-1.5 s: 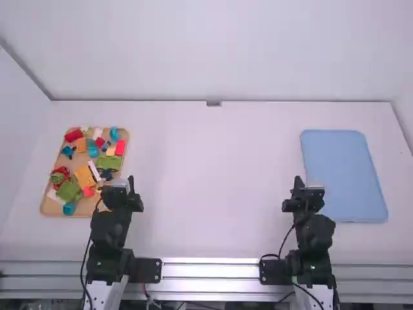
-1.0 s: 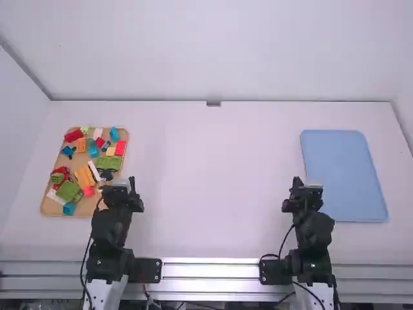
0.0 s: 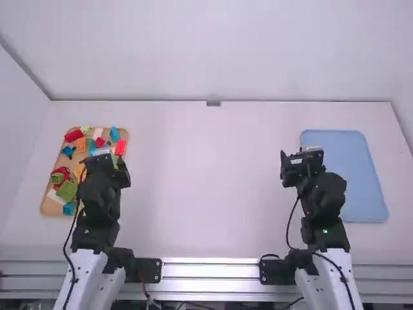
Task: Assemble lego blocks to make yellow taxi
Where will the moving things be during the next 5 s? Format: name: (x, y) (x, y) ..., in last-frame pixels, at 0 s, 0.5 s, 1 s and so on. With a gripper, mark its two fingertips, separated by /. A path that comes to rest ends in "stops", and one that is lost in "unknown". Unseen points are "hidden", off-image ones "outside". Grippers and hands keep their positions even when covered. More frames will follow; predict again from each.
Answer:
yellow wheeled car base: (85, 178) (85, 178) (85, 178) (85, 178) (85, 178) (85, 178) hidden hidden hidden (201, 163) (208, 174)
robot's left gripper: (101, 160)/(120, 156) (72, 159)/(98, 148) (52, 167)/(79, 151) (67, 175)/(85, 165) (75, 178)/(92, 169) (76, 182)/(94, 173) (80, 188)/(98, 179) (81, 186)/(96, 179) (78, 167)/(93, 161) (164, 150)/(175, 160) (203, 172)/(205, 187)
robot's right gripper: (281, 151)/(299, 148) (267, 132)/(292, 124) (251, 122)/(279, 108) stops

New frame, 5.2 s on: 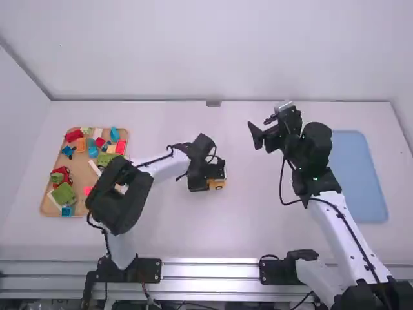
robot's left gripper: (203, 175)/(204, 189) (201, 171)/(203, 195) (172, 129)/(188, 148) (103, 156)/(126, 140) (105, 181)/(107, 157) (114, 193)/(109, 176) (108, 195)/(104, 179) (107, 194)/(104, 178) (110, 197)/(106, 182) (110, 199)/(107, 185) (109, 195)/(107, 189)

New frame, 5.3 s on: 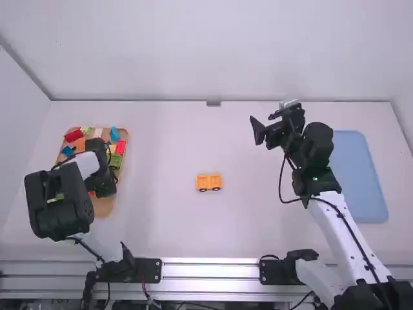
light yellow block: hidden hidden hidden (148, 125) (193, 136) hidden hidden hidden hidden hidden (218, 149)
robot's left gripper: (109, 196)/(107, 189) (107, 197)/(107, 193) (90, 173)/(91, 168) (147, 130)/(153, 130) (193, 136)/(197, 139) (207, 141)/(209, 145) (210, 145)/(212, 150) (213, 148)/(214, 153) (213, 148)/(214, 153) (213, 145)/(215, 157) (203, 136)/(213, 162)
robot's right gripper: (251, 117)/(280, 105) (251, 117)/(280, 105) (247, 118)/(274, 107) (233, 118)/(252, 110) (221, 127)/(228, 122) (220, 139)/(226, 138) (213, 148)/(219, 146) (215, 151)/(220, 150) (214, 152)/(219, 151) (215, 152)/(218, 151) (219, 150)/(222, 148)

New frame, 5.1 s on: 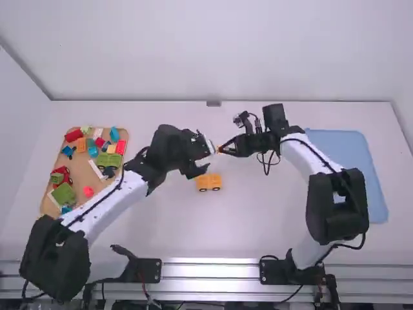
light yellow block: (218, 149) (213, 153) (208, 157) (205, 155) (203, 151) (200, 149) (199, 149) (200, 149) (200, 149) (202, 149) (207, 153)
robot's left gripper: (198, 136)/(209, 163) (188, 133)/(194, 162) (196, 146)/(199, 169) (195, 144)/(200, 168) (193, 136)/(195, 162) (195, 138)/(199, 161) (195, 141)/(198, 158) (199, 143)/(201, 157) (199, 144)/(201, 155) (199, 146)/(201, 154) (196, 151)/(198, 157)
robot's right gripper: (220, 149)/(223, 147) (212, 152)/(213, 145) (207, 162)/(206, 154) (210, 158)/(210, 150) (210, 151)/(209, 142) (202, 156)/(201, 147) (202, 153)/(201, 144) (202, 153)/(202, 145) (203, 153)/(203, 145) (203, 155)/(203, 143) (214, 139)/(223, 115)

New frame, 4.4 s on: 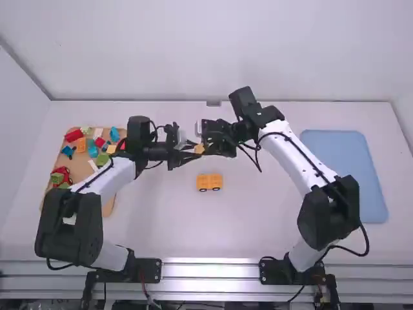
light yellow block: (201, 149) (206, 153) (211, 157) (220, 159) (237, 178) (240, 182) stops
robot's left gripper: (199, 146)/(201, 154) (197, 149)/(199, 156) (205, 158)/(208, 164) (215, 159)/(218, 166) (236, 172)/(237, 179) (234, 178)/(236, 184) (233, 166)/(238, 189) (212, 144)/(219, 169) (190, 152)/(202, 175) (195, 160)/(202, 184) (197, 161)/(203, 186)
robot's right gripper: (203, 153)/(203, 144) (207, 147)/(212, 121) (233, 122)/(254, 106) (250, 138)/(281, 130) (272, 145)/(305, 144) (266, 143)/(298, 142) (263, 146)/(295, 141) (241, 168)/(259, 147) (238, 180)/(248, 157) (240, 186)/(245, 163) (237, 187)/(239, 166)

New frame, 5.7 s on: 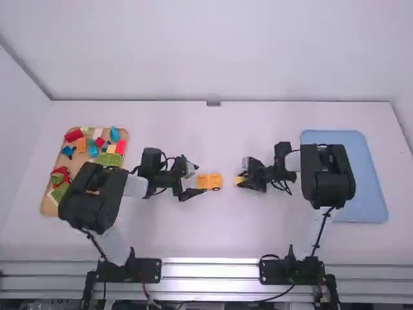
light yellow block: (240, 181) (235, 173) (220, 176) (214, 180) stops
robot's left gripper: (199, 168)/(204, 191) (202, 175)/(207, 197) (207, 176)/(208, 189) stops
robot's right gripper: (238, 184)/(238, 177) (233, 178)/(233, 170) (218, 177)/(217, 169) (215, 184)/(214, 176) (215, 188)/(215, 181) (215, 187)/(215, 180) (215, 187)/(215, 179) (214, 188)/(213, 174) (213, 181)/(213, 181) (213, 182)/(213, 182) (214, 180)/(218, 156)

